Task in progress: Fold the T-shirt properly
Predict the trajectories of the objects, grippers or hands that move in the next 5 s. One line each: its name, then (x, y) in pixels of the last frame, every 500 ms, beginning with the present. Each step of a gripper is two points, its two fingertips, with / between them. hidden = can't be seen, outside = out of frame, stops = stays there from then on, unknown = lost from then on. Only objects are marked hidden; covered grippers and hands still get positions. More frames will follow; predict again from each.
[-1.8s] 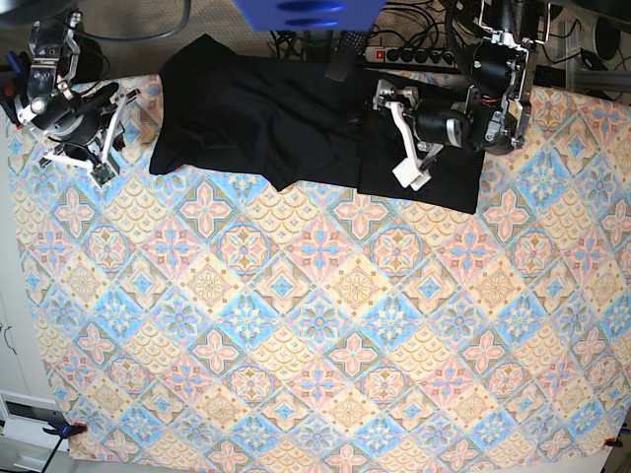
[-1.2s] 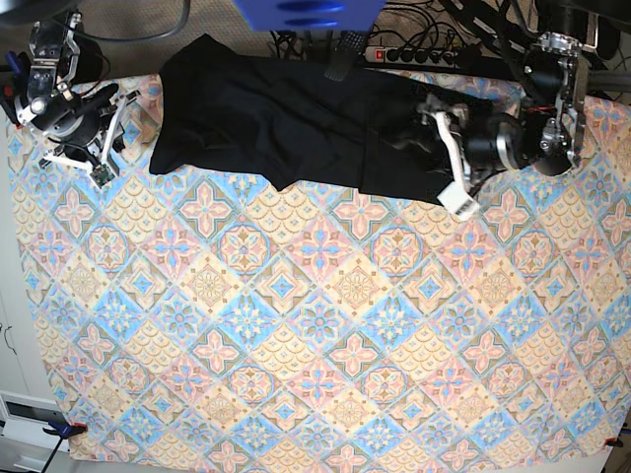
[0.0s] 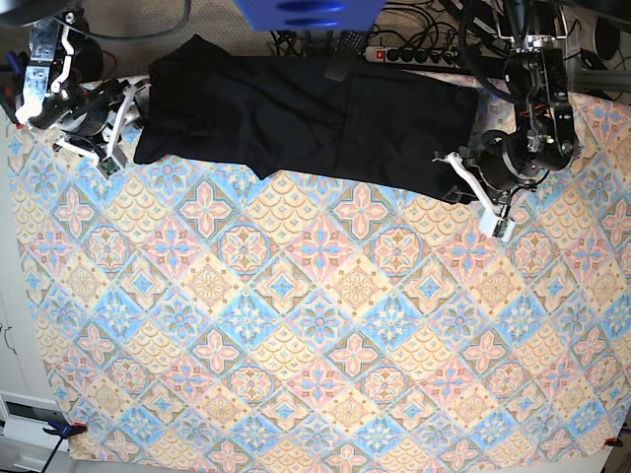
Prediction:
black T-shirt: (304, 118) (304, 118) (304, 118) (304, 118) (304, 118) (305, 119) (306, 119) (306, 118) (279, 134) (256, 155) (282, 160)
robot's left gripper: (452, 189)/(444, 186) (476, 176)/(468, 174) stops
robot's right gripper: (139, 111)/(118, 124) (151, 87)/(131, 96) (160, 77)/(141, 85) (174, 81)/(155, 88) (186, 82)/(168, 89) (206, 101)/(170, 117) (215, 93)/(179, 110) (210, 91)/(200, 96) (169, 123)/(166, 124) (132, 170)/(128, 171) (199, 186)/(196, 189)

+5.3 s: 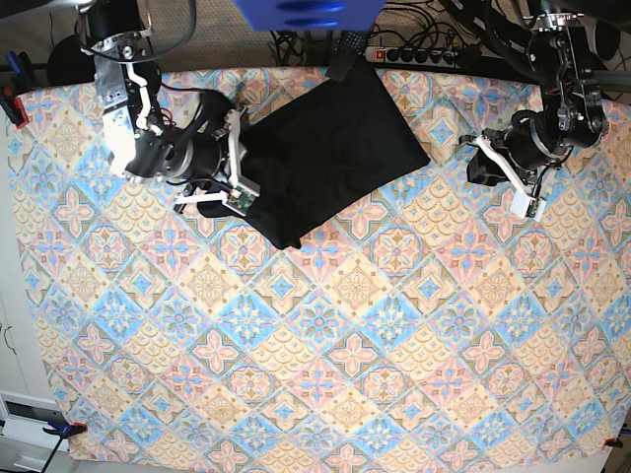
black T-shirt: (312, 158) (340, 153) (345, 151) (344, 151) (344, 151) (345, 151) (343, 151) (338, 151) (331, 154) (346, 145) (362, 141)
robot's left gripper: (475, 173)/(466, 171) (470, 165)/(461, 163) (469, 158)/(461, 156) (469, 159)/(461, 157) (464, 158)/(456, 157) (464, 159)/(456, 157) (456, 155)/(447, 153) (454, 164)/(446, 161) (385, 172)/(376, 169) (417, 134)/(409, 130) (416, 142)/(407, 137)
robot's right gripper: (246, 158)/(243, 162) (315, 166)/(313, 171) (348, 133)/(344, 149) (296, 177)/(290, 193) (292, 130)/(288, 147) (354, 157)/(356, 174) (377, 187)/(377, 206) (375, 207)/(373, 232) (283, 228)/(281, 232) (275, 217)/(274, 221) (303, 234)/(301, 238)

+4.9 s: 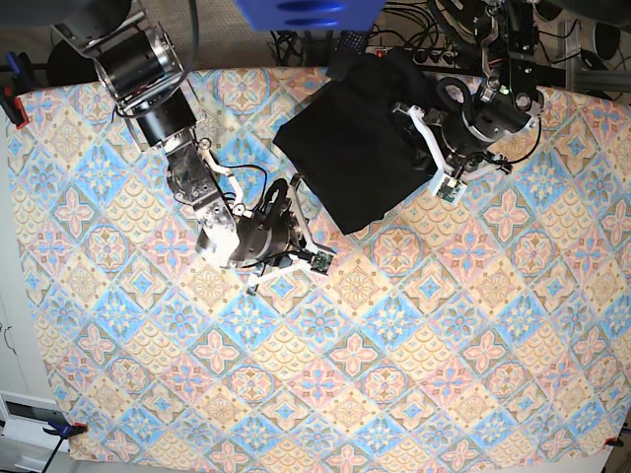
black T-shirt: (363, 140) (357, 147) (352, 154) (346, 169) (345, 172) (345, 172) (345, 172) (345, 172) (349, 171) (376, 164) (366, 168)
robot's left gripper: (423, 156)/(414, 151) (426, 98)/(418, 93) (426, 99)/(420, 93) (429, 165)/(422, 158) (454, 187)/(446, 182) (444, 154)/(411, 144) (418, 170)/(385, 165) (375, 171)/(357, 171) (368, 179)/(366, 179) (424, 162)/(422, 162) (398, 191)/(396, 190)
robot's right gripper: (295, 229)/(294, 233) (361, 193)/(361, 198) (345, 173)/(345, 177) (288, 250)/(287, 254) (276, 231)/(274, 235) (287, 237)/(285, 241) stops

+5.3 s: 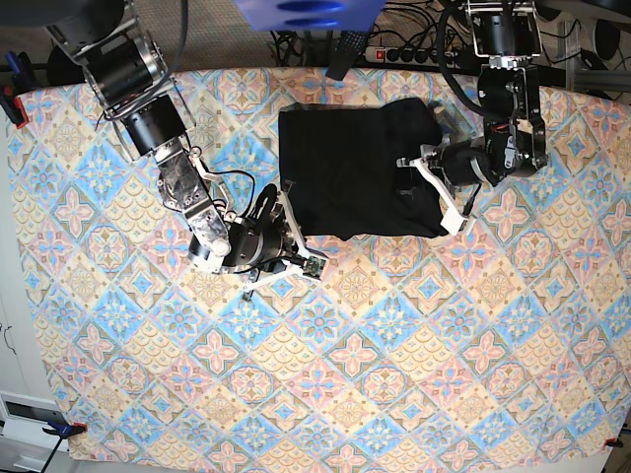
black T-shirt: (360, 170) (363, 173) (364, 174) (363, 174) (363, 175) (360, 180) (350, 196) (340, 212) stops
robot's left gripper: (397, 178)/(395, 178) (422, 184)/(409, 182) (429, 213)/(410, 209) (448, 191)/(426, 183) (393, 110)/(392, 109) (401, 124)/(400, 123) (400, 183)/(399, 182) (378, 245)/(376, 244) (441, 237)/(440, 236) (520, 212)/(518, 213) (538, 197)/(536, 198)
robot's right gripper: (288, 237)/(286, 241) (288, 237)/(286, 240) (288, 237)/(286, 240) (288, 237)/(286, 241) (326, 223)/(325, 227) (307, 216)/(305, 219) (269, 196)/(268, 200) (251, 205)/(249, 209) (277, 199)/(275, 203) (383, 204)/(381, 208) (385, 206)/(384, 208)

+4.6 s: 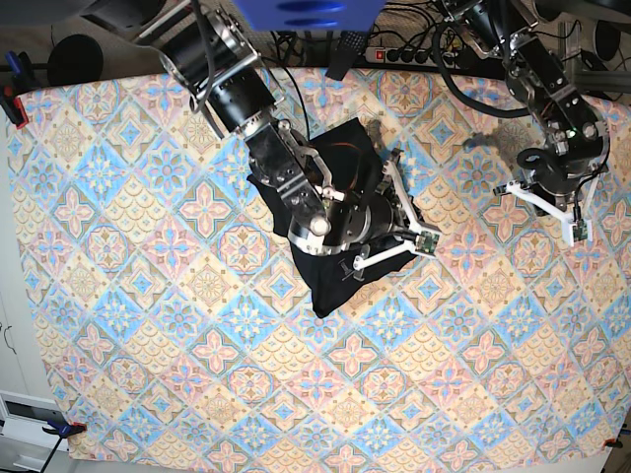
black T-shirt: (340, 215) (340, 215) (340, 216) (285, 232) (247, 238) (208, 244) (178, 248) (181, 248) stops
robot's left gripper: (532, 207)/(530, 208) (539, 197)/(537, 198) (538, 197)/(537, 198) (538, 197)/(537, 198) (538, 200)/(537, 200) (538, 197)/(536, 198) (535, 197)/(533, 197) (526, 201)/(524, 202) (525, 199)/(524, 200) (515, 190)/(513, 191) (514, 186)/(513, 187)
robot's right gripper: (397, 204)/(395, 208) (384, 209)/(383, 210) (373, 199)/(372, 200) (313, 224)/(312, 224) (221, 246)/(220, 246) (199, 267)/(198, 267) (166, 231)/(166, 231) (189, 189)/(188, 189) (194, 212)/(194, 212) (164, 204)/(163, 204) (134, 220)/(134, 221)

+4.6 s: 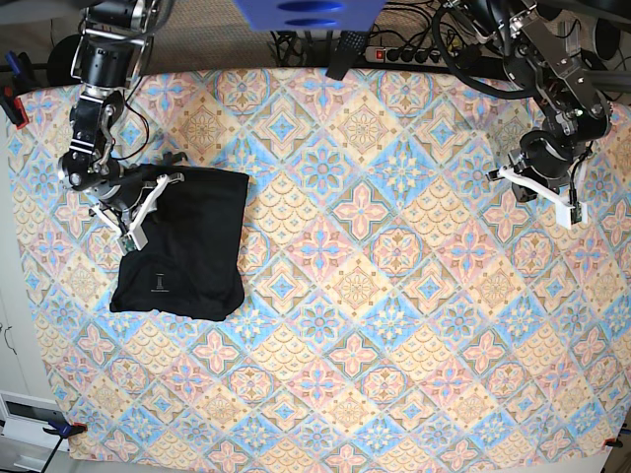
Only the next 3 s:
black T-shirt: (183, 244) (184, 246) (185, 247) (188, 258) stops
robot's left gripper: (515, 190)/(513, 191) (514, 187)/(512, 187) (507, 191)/(506, 191) (507, 190)/(506, 191) (517, 166)/(516, 166) (555, 73)/(554, 73) outside
robot's right gripper: (166, 203)/(165, 204) (128, 216)/(127, 217) (164, 156)/(163, 156) (160, 183)/(159, 183) (124, 168)/(123, 169) (80, 76)/(79, 76) outside

